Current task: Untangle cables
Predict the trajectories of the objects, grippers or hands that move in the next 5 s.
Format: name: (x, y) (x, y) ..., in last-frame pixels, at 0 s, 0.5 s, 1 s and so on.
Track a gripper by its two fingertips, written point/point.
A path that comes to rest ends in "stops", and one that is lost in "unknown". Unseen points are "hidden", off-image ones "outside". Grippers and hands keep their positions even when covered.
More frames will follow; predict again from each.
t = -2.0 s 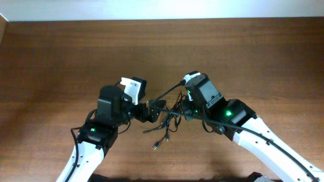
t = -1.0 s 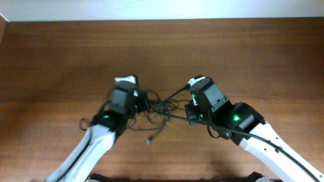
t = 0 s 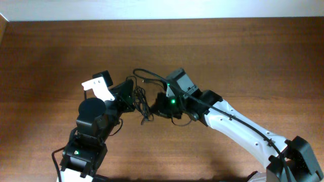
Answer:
black USB cable: (141, 100) (144, 111) (143, 108) (144, 103) (137, 103) (136, 110) (138, 124) (136, 126) (128, 128) (126, 125) (128, 123)
thin black cable: (143, 103) (150, 115) (149, 113) (152, 104) (143, 105) (141, 111) (142, 119) (141, 120) (133, 121) (131, 118) (134, 115)
thin black cable: (142, 104) (148, 115) (148, 113) (149, 106) (140, 107) (138, 114) (140, 121) (139, 122) (131, 123) (129, 119) (132, 117)
robot's left gripper: (131, 81)/(131, 81) (132, 92)/(132, 92) (130, 84)/(130, 84) (116, 75)/(116, 75) (117, 72)/(117, 72) (127, 112)/(127, 112) (131, 120)/(131, 120) (125, 115)/(125, 115) (107, 106)/(107, 106) (119, 97)/(119, 97) (119, 98)/(119, 98)
robot's right gripper: (150, 108)/(150, 108) (173, 98)/(175, 97) (162, 108)/(162, 108) (170, 116)/(170, 116) (144, 154)/(149, 151) (163, 106)/(186, 101) (173, 101)/(197, 99) (170, 101)/(194, 98) (147, 138)/(154, 122) (130, 123)/(139, 110) (132, 128)/(132, 128)

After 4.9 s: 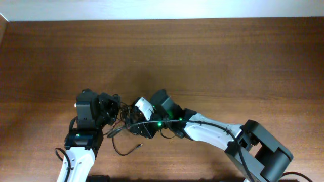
black USB cable: (126, 125) (137, 112) (152, 96) (177, 104) (175, 110) (159, 100) (152, 106) (144, 111) (141, 115) (153, 111) (161, 107)
thin black cable: (130, 118) (151, 103) (175, 92) (188, 101) (184, 109) (164, 95) (156, 100) (149, 106) (146, 110) (156, 112) (165, 111)
thin black cable: (129, 119) (145, 109) (169, 101) (187, 106) (182, 112) (161, 98) (154, 103) (147, 108) (144, 113) (155, 114) (163, 114)
robot's left gripper: (119, 97)/(119, 97) (123, 118)/(123, 118) (99, 105)/(109, 88) (170, 84)/(187, 100) (170, 76)/(182, 85) (142, 70)/(142, 70) (134, 104)/(134, 104) (119, 110)/(119, 110) (129, 120)/(129, 120) (102, 98)/(108, 92) (136, 103)/(152, 111)
robot's right gripper: (130, 129)/(134, 125) (157, 101)/(157, 101) (198, 76)/(198, 76) (192, 85)/(192, 85) (188, 94)/(188, 94) (185, 103)/(187, 103) (167, 120)/(179, 116) (146, 116)/(157, 109) (148, 104)/(149, 104) (157, 130)/(157, 130) (167, 93)/(168, 93)

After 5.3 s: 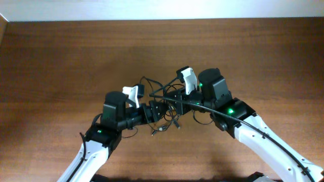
black USB cable: (163, 105) (159, 109) (156, 114) (153, 116) (156, 109) (158, 102) (147, 103) (145, 102) (148, 102) (151, 102) (151, 102)
thin black cable: (167, 109) (164, 114) (160, 119) (158, 121) (160, 113) (163, 106) (151, 107) (153, 110) stops
thin black cable: (166, 112) (162, 117) (159, 121) (157, 123) (158, 115) (160, 107) (149, 108) stops
robot's left gripper: (156, 111)/(167, 108) (151, 109)/(151, 109) (155, 106)/(155, 106) (138, 104)/(151, 101) (135, 114)/(153, 113) (145, 110)/(145, 110) (140, 98)/(140, 98) (97, 85)/(98, 76) (148, 88)/(153, 75) (136, 94)/(141, 83) (130, 105)/(136, 93)
robot's right gripper: (165, 96)/(165, 96) (178, 107)/(187, 105) (171, 98)/(178, 96) (155, 114)/(155, 114) (163, 75)/(163, 75) (212, 77)/(224, 78) (152, 104)/(161, 101) (191, 104)/(198, 105) (185, 102)/(195, 102) stops

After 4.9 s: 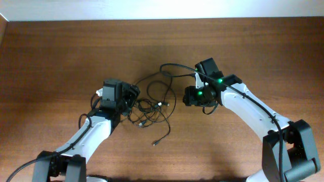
black USB cable: (151, 102) (150, 102) (147, 98) (142, 93) (143, 99) (117, 99) (116, 83) (96, 79) (90, 63) (87, 87) (109, 92)
thin black cable: (153, 111) (153, 111) (153, 107) (153, 101) (156, 106) (136, 113) (145, 117) (134, 118) (155, 102) (189, 86) (181, 86)
thin black cable: (150, 109) (150, 109) (150, 104) (149, 98) (152, 104) (130, 112) (141, 117) (129, 121) (147, 105) (183, 90) (174, 92)
robot's left gripper: (132, 99)/(138, 87) (136, 103)/(140, 94) (135, 96)/(137, 93) (133, 78)/(133, 78) (135, 87)/(135, 87) (105, 75)/(105, 75) (114, 58)/(114, 58) (79, 43)/(79, 43) (62, 34)/(62, 34) (30, 64)/(30, 64) (154, 87)/(154, 87)
robot's right gripper: (184, 100)/(196, 101) (185, 102)/(197, 103) (185, 102)/(197, 103) (178, 103)/(190, 104) (146, 103)/(159, 103) (173, 95)/(183, 96) (137, 98)/(141, 91) (133, 107)/(139, 92) (145, 100)/(145, 99) (249, 70)/(250, 70) (207, 76)/(217, 78)

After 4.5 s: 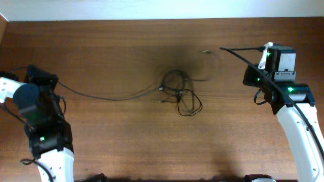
black USB cable: (84, 91) (110, 92) (127, 92) (130, 94) (127, 89) (125, 85) (128, 88) (129, 89) (130, 91) (102, 100) (54, 116)
thin black cable: (185, 86) (180, 86) (189, 86) (218, 85) (219, 94) (221, 101) stops
thin black cable: (179, 91) (174, 92) (185, 92) (219, 91) (215, 98) (212, 104) stops
robot's left gripper: (32, 66)/(32, 66) (153, 89)/(153, 89) (135, 100)/(135, 100) (135, 98)/(136, 98) (106, 86)/(129, 80) (56, 108)/(69, 86) (56, 108)/(69, 86) (114, 76)/(137, 74) (138, 86)/(154, 88) (133, 87)/(133, 87) (21, 128)/(21, 128)
robot's right gripper: (253, 70)/(253, 70) (206, 76)/(217, 78) (173, 85)/(191, 83) (226, 64)/(226, 64) (202, 67)/(227, 71) (123, 82)/(144, 82) (140, 96)/(142, 96) (199, 50)/(226, 53) (206, 56)/(233, 59) (203, 60)/(230, 64) (203, 63)/(230, 67)

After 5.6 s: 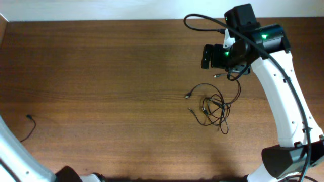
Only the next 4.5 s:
black USB cable: (15, 136) (58, 117) (41, 118) (48, 133) stops
thin black cable: (221, 101) (221, 101) (221, 101) (221, 101) (221, 101) (221, 101) (221, 101) (221, 99) (221, 89) (222, 78)
thin black cable: (212, 104) (212, 104) (212, 104) (212, 104) (212, 104) (212, 104) (212, 104) (209, 102) (193, 94) (177, 86)
robot's left gripper: outside (34, 99)/(34, 99) (2, 146)/outside (69, 79)/(86, 57) (166, 73)/(192, 73) (166, 72)/(192, 72) (166, 72)/(191, 72) (166, 72)/(191, 72) (176, 70)/(200, 74) (211, 97)/(221, 98)
robot's right gripper: (203, 63)/(229, 67) (202, 62)/(229, 66) (202, 58)/(228, 63) (217, 68)/(246, 73) (248, 68)/(279, 78) (245, 70)/(271, 83) (238, 97)/(246, 103) (236, 95)/(236, 95) (252, 62)/(252, 62) (257, 64)/(257, 64)

